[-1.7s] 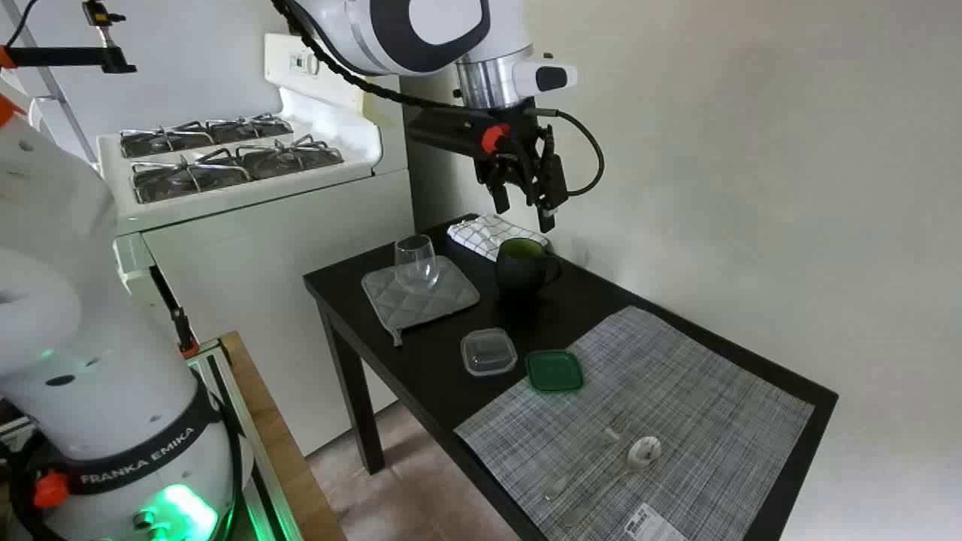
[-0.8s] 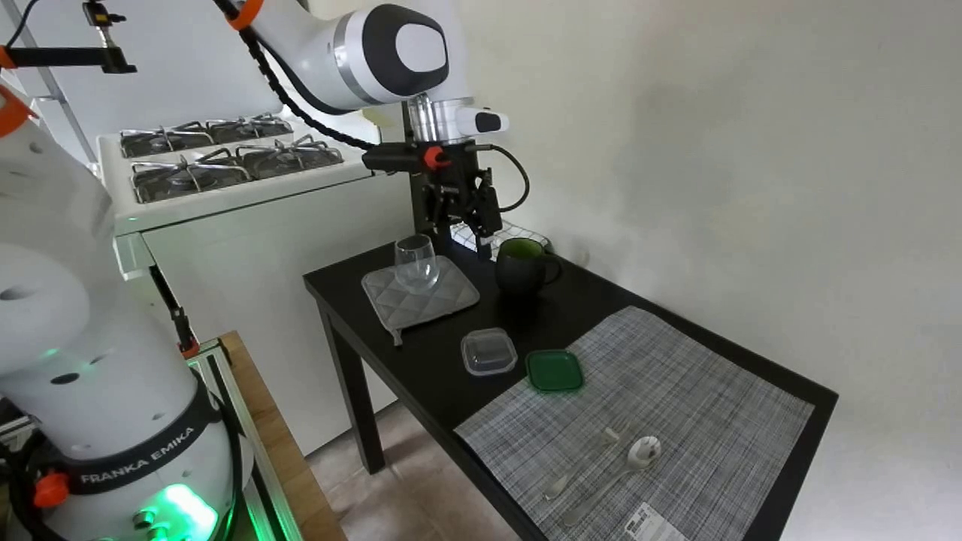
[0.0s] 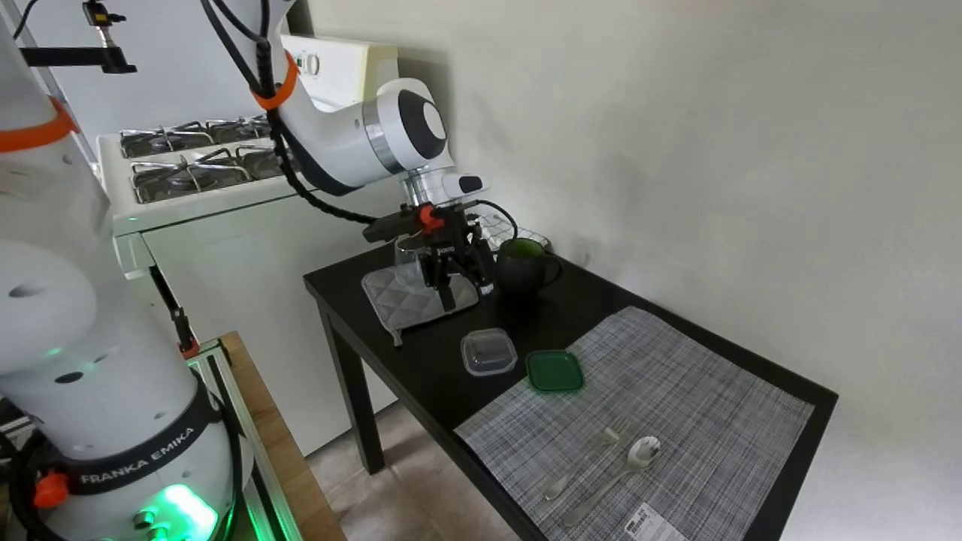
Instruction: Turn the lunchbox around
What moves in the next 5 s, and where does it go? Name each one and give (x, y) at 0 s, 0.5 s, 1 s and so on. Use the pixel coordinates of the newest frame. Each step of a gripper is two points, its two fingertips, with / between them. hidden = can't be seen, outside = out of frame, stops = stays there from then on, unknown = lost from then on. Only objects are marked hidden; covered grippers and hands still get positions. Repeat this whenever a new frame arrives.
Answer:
gripper: (489, 308)/(454, 309) (494, 328)/(461, 329) (496, 329)/(465, 327) (493, 342)/(462, 339) (496, 338)/(473, 337) (495, 335)/(480, 334) (489, 332)/(487, 332) (488, 328)/(486, 328) (483, 305)/(480, 305) (482, 318)/(459, 315) (487, 318)/(451, 316)

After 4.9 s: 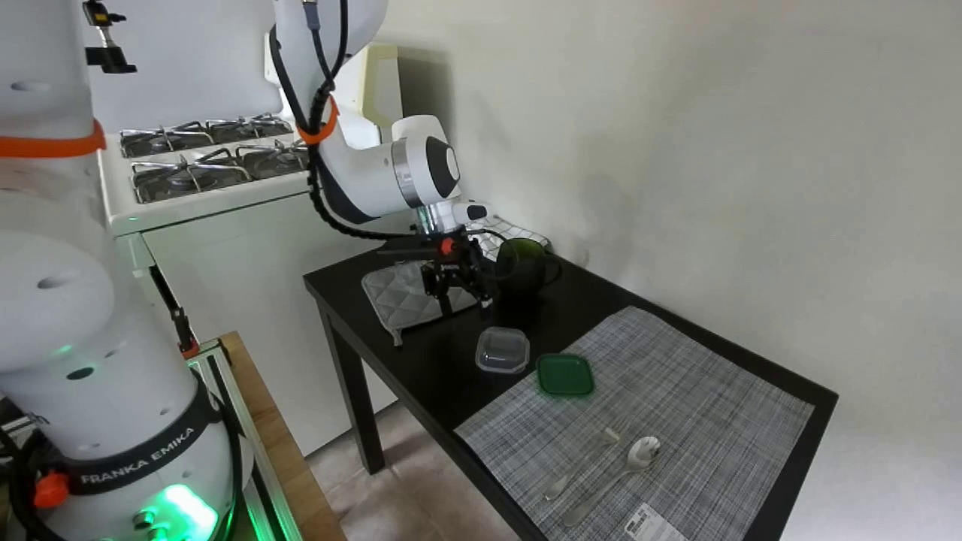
gripper: (487, 317)/(451, 315) (491, 324)/(455, 321) (493, 320)/(457, 317) (488, 327)/(455, 323) (477, 332)/(459, 329) (493, 326)/(458, 324) (493, 328)/(455, 330) (507, 327)/(470, 333) (518, 328)/(480, 336) (519, 332)/(483, 340) (520, 338)/(485, 347)

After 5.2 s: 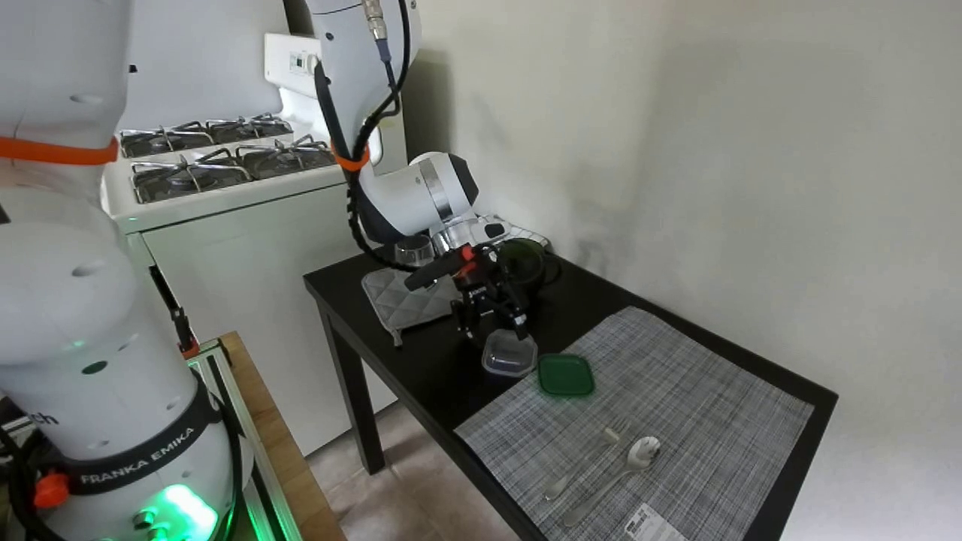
clear plastic lunchbox: (510, 353) (513, 351) (525, 350) (532, 350) (531, 344) (507, 323) (482, 320) (471, 321) stops
green plastic lid: (564, 374) (567, 374) (579, 379) stops
gripper: (524, 337)/(488, 348) (533, 333)/(495, 346) (539, 331)/(508, 342) (539, 328)/(525, 332) (536, 322)/(534, 323) (513, 301)/(511, 301) (505, 304)/(483, 304) (508, 307)/(470, 305) (510, 310)/(473, 302) (505, 305)/(469, 293) (502, 305)/(464, 292)

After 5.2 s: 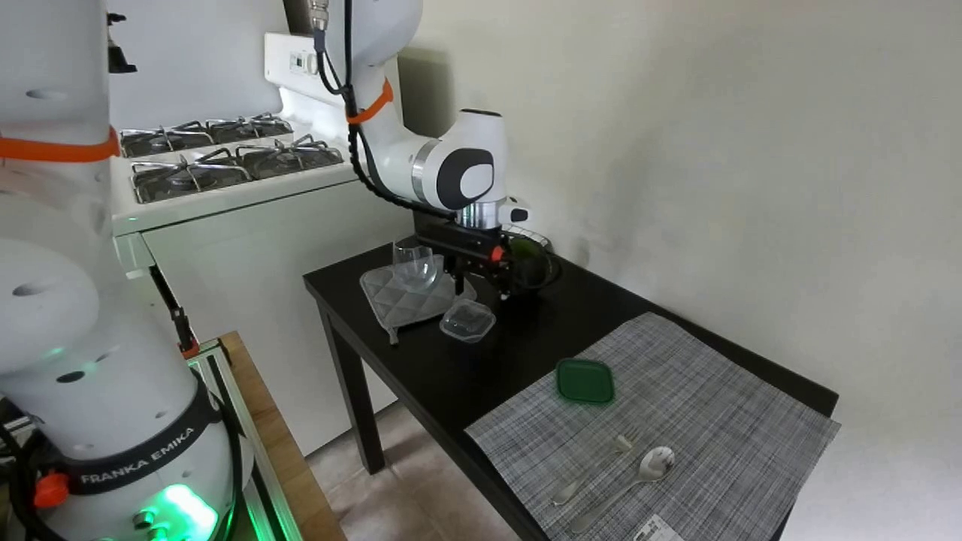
clear plastic lunchbox: (467, 320) (467, 320) (467, 320) (466, 310) (464, 296) (473, 285) (490, 280) (502, 276) (509, 275) (511, 271) (507, 260)
gripper: (500, 307)/(462, 294) (496, 316)/(457, 304) (490, 321)/(456, 310) (489, 308)/(454, 300) (484, 294)/(448, 290) (497, 276)/(464, 273) (515, 268)/(481, 267) (521, 269)/(487, 269) (529, 267)/(495, 267) (530, 265)/(497, 264) (525, 251)/(492, 251)

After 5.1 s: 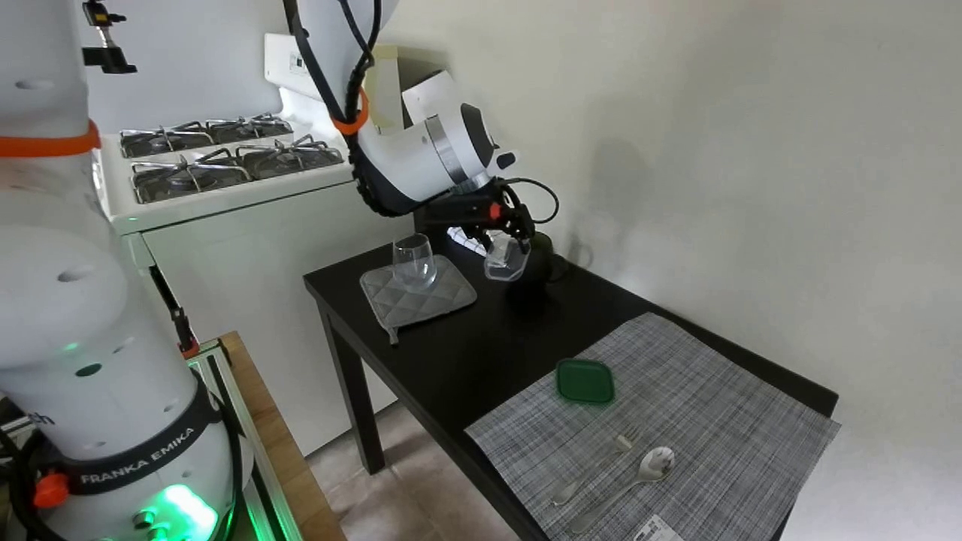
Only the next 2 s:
clear plastic lunchbox: (507, 258) (515, 262) (510, 320) stops

